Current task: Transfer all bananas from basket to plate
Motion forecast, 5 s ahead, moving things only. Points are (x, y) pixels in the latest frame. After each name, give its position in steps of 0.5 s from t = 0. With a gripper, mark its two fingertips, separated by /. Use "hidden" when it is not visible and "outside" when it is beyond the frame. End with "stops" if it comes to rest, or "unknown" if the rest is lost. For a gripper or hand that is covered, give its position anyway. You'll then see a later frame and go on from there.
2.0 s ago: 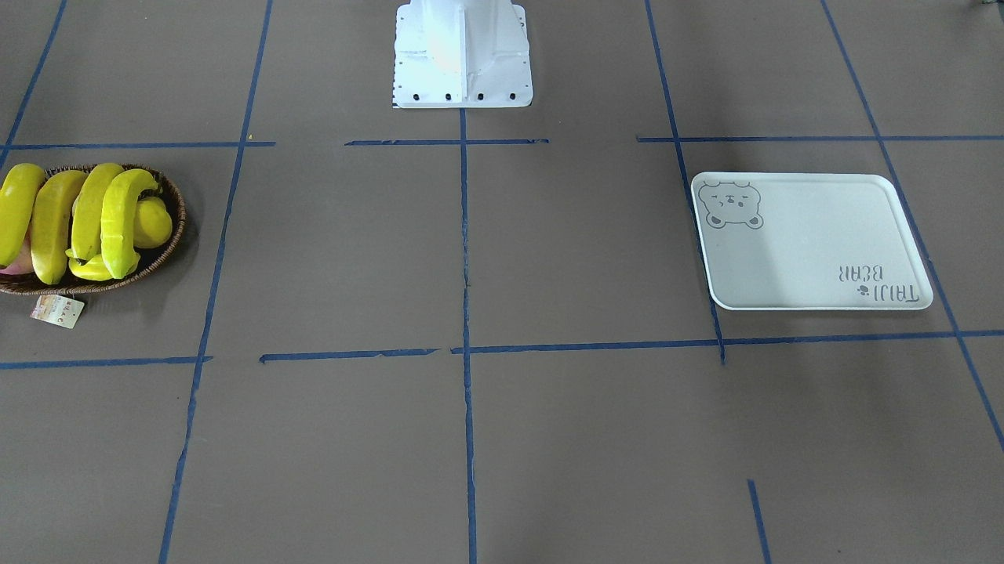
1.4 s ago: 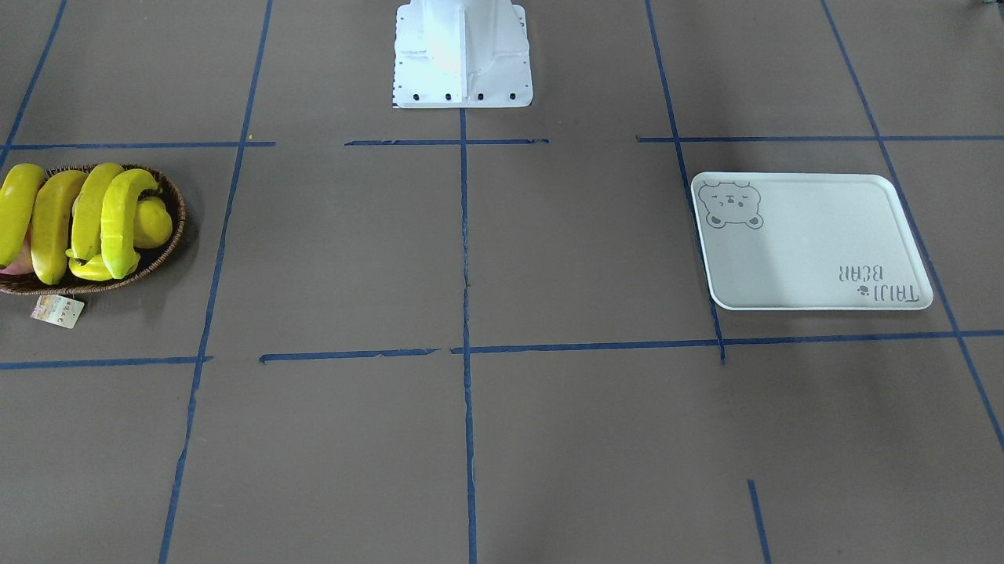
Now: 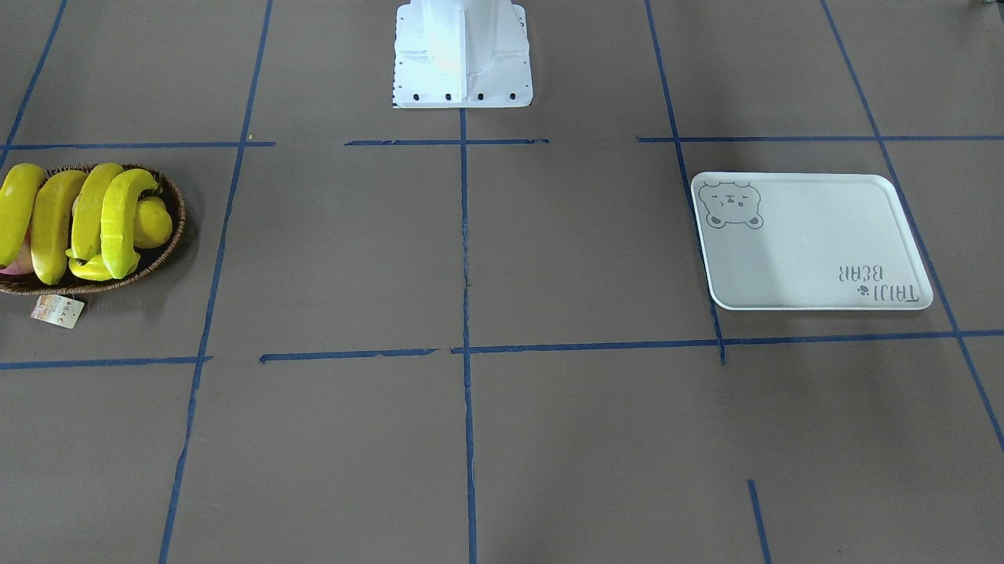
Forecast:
robot's right gripper: outside outside outside outside outside (37, 186)/outside (40, 189)/outside (37, 190)/outside (42, 191)/outside (36, 193)/(6, 194) (32, 189)/(5, 190)

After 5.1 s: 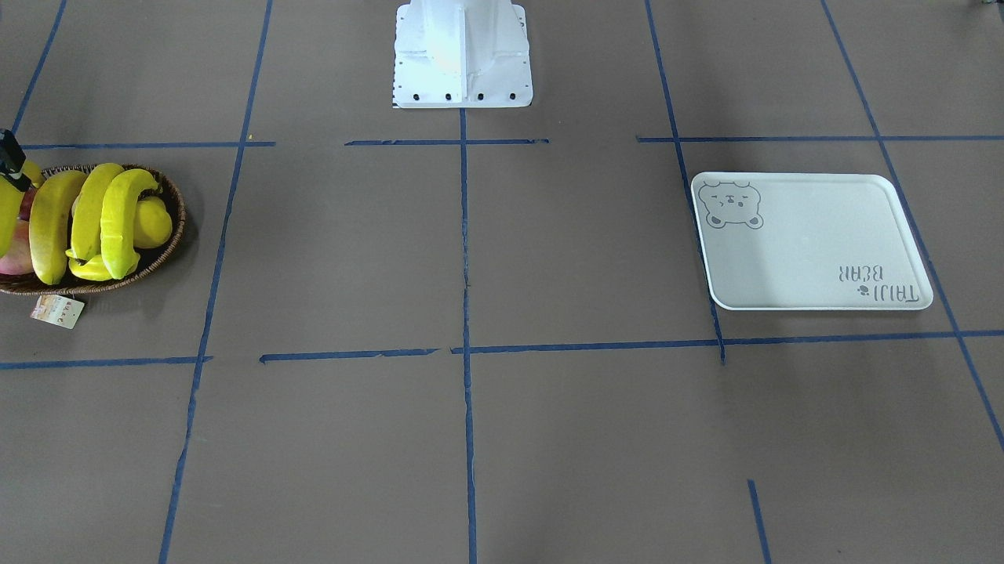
yellow banana: (5, 210) (7, 191) (9, 171) (93, 171) (207, 177) (321, 184) (402, 165) (443, 140) (464, 125) (473, 117) (475, 119)
robot's left gripper: outside outside outside outside outside/(963, 227) (835, 253)/(795, 255) (669, 238)/(631, 239) (563, 187)/(523, 182) (506, 157)/(463, 145) (489, 143)/(446, 131) (474, 131)/(451, 122)
robot's right gripper: (28, 188)/(1, 189) outside (4, 142)/outside (116, 159)/(87, 168) (257, 166)/(229, 174) (344, 162)/(319, 172) (428, 130)/(406, 144) (463, 102)/(441, 118) (485, 85)/(463, 102) stops

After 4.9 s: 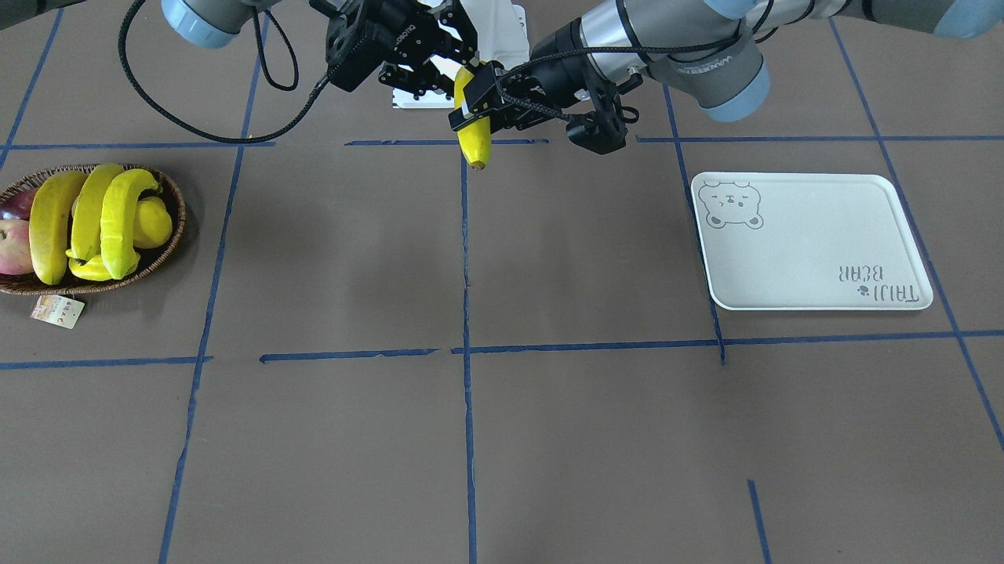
yellow banana: (472, 117) (499, 133) (525, 149) (623, 172) (746, 196) (870, 220) (878, 231) (875, 241) stops
robot's left gripper: (477, 132)/(449, 123) (473, 128)/(456, 121) (508, 155)/(492, 152) (663, 230)/(650, 232) (836, 237)/(821, 240) (887, 239)/(871, 245) (904, 239)/(877, 248) (908, 234)/(865, 245) (868, 222)/(829, 228) (839, 222)/(804, 230) (831, 223)/(797, 230)
robot's right gripper: (490, 81)/(468, 98) (496, 67)/(454, 101) (495, 58)/(448, 96) (463, 94)/(416, 127) (433, 129)/(386, 157) (427, 135)/(380, 161) (421, 137)/(374, 162) (343, 150)/(298, 169) (214, 170)/(164, 180) (164, 173)/(106, 179) (166, 182)/(110, 184)

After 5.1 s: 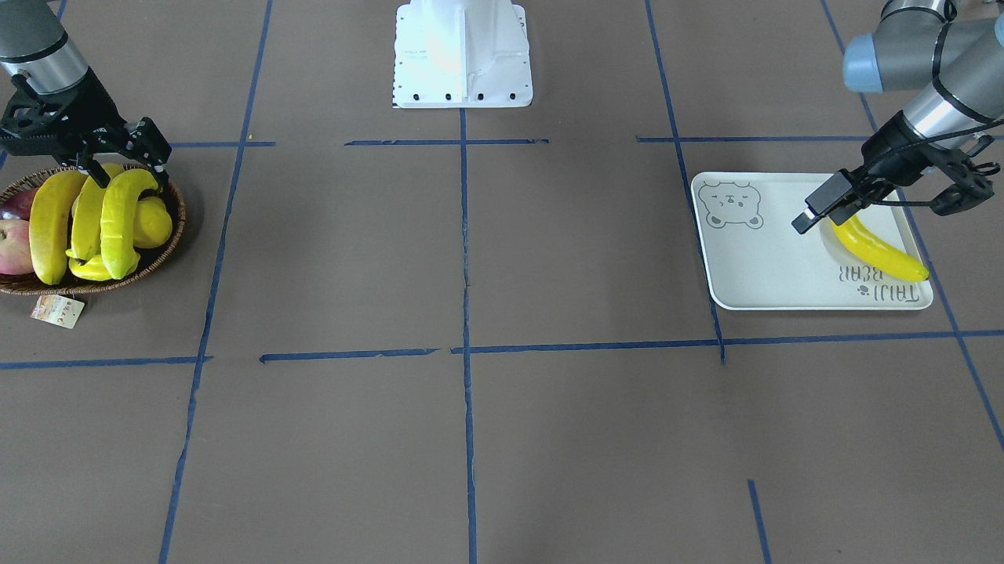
bright yellow ridged banana: (121, 218) (130, 214) (136, 211) (136, 210) (133, 209) (123, 203) (141, 197) (216, 190) (321, 167) (417, 136) (438, 127)
darker yellow banana: (52, 224) (52, 224) (51, 224) (50, 224) (70, 208) stops
wicker basket with paper tag: (82, 229) (82, 229) (82, 229) (83, 229) (100, 221) stops
robot's left gripper: (831, 223)/(796, 230) (831, 222)/(796, 230) (831, 222)/(796, 229) (830, 221)/(796, 228) (830, 220)/(795, 226) (829, 219)/(794, 226) (829, 219)/(794, 226) (821, 222)/(785, 227) (729, 220)/(695, 221) (614, 184)/(578, 173) (524, 155)/(482, 138)
robot's right gripper: (165, 184)/(110, 185) (162, 189)/(113, 190) (161, 190)/(116, 191) (158, 192)/(113, 192) (155, 195)/(118, 195) (144, 196)/(118, 196) (139, 185)/(115, 186) (209, 181)/(186, 185) (341, 149)/(317, 154) (431, 116)/(406, 121) (461, 101)/(435, 108)

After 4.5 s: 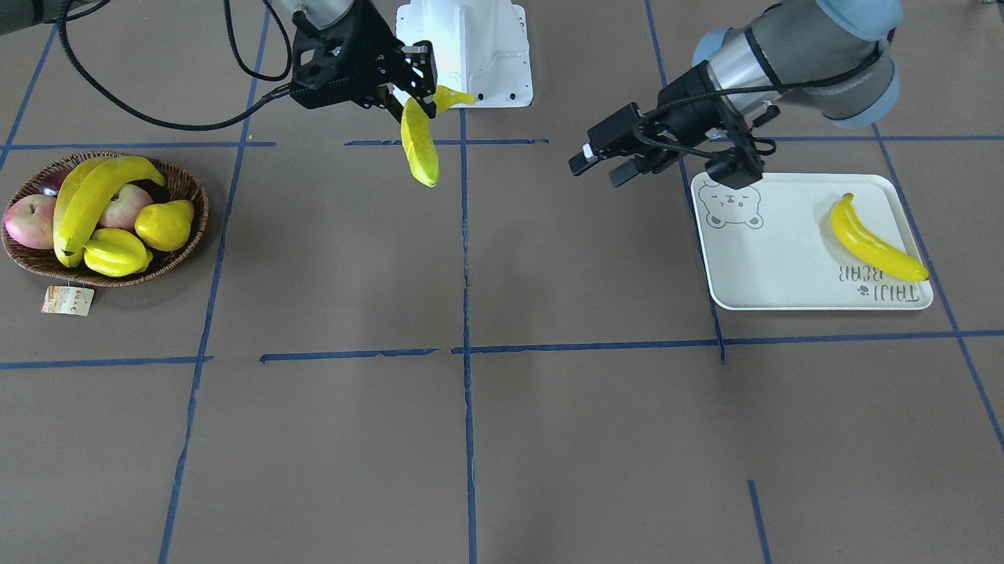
bright yellow ridged banana: (420, 135) (439, 126) (452, 121) (454, 122) (466, 130) (483, 144) (569, 166) (696, 194) (787, 216) (804, 227) (817, 239)
robot's left gripper: (610, 182)/(573, 171) (522, 155)/(481, 138) (486, 145)/(443, 125) (469, 139)/(428, 119) (454, 139)/(434, 130) (465, 149)/(444, 140) (571, 206)/(554, 206) (741, 227)/(726, 231) (790, 239)/(774, 245) (830, 252)/(814, 258) (848, 256)/(829, 262)
robot's right gripper: (434, 115)/(408, 120) (461, 101)/(436, 108) (465, 98)/(439, 105) (465, 97)/(439, 104) (468, 92)/(436, 101) (473, 68)/(415, 89) (435, 76)/(376, 96) (384, 115)/(326, 127) (372, 126)/(313, 135) stops

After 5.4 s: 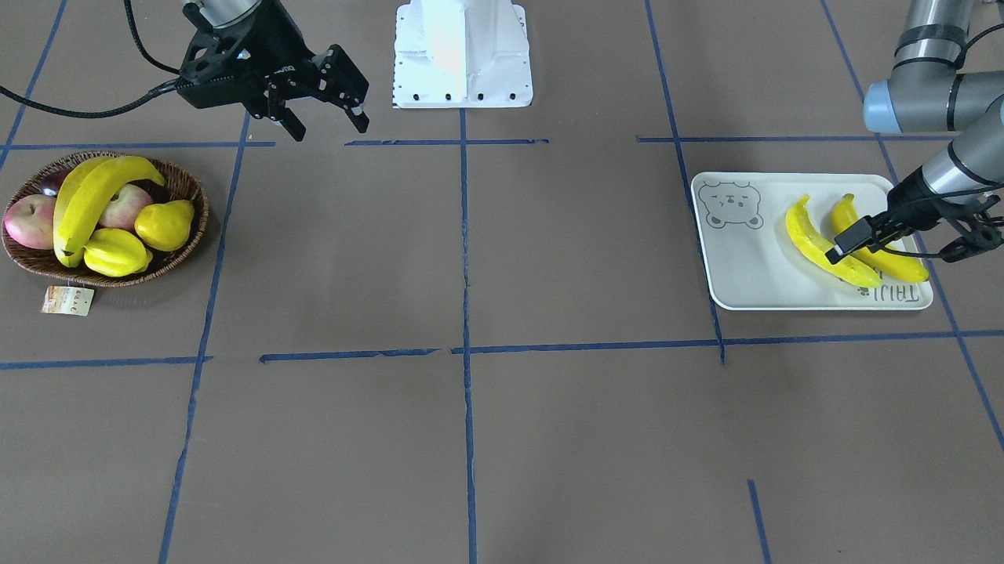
yellow banana: (94, 199) (94, 199) (94, 199) (94, 199) (94, 199) (94, 199) (93, 198) (101, 195) (154, 197) (231, 186) (330, 164)
robot's left gripper: (866, 250)/(829, 260) (846, 235)/(812, 241) (804, 233)/(773, 241) (773, 234)/(743, 243) (768, 234)/(738, 242) (768, 232)/(737, 240) (767, 232)/(736, 239) (768, 232)/(737, 240) (765, 232)/(734, 240) (736, 231)/(705, 242) (668, 215)/(633, 222)
robot's right gripper: (364, 130)/(306, 138) (292, 124)/(233, 131) (193, 131)/(137, 129) (139, 174)/(87, 159) (128, 192)/(78, 173) (140, 190)/(89, 172) (131, 189)/(100, 178) (113, 180)/(93, 173) (122, 170)/(101, 169) (309, 159)/(287, 166) (448, 122)/(426, 132)

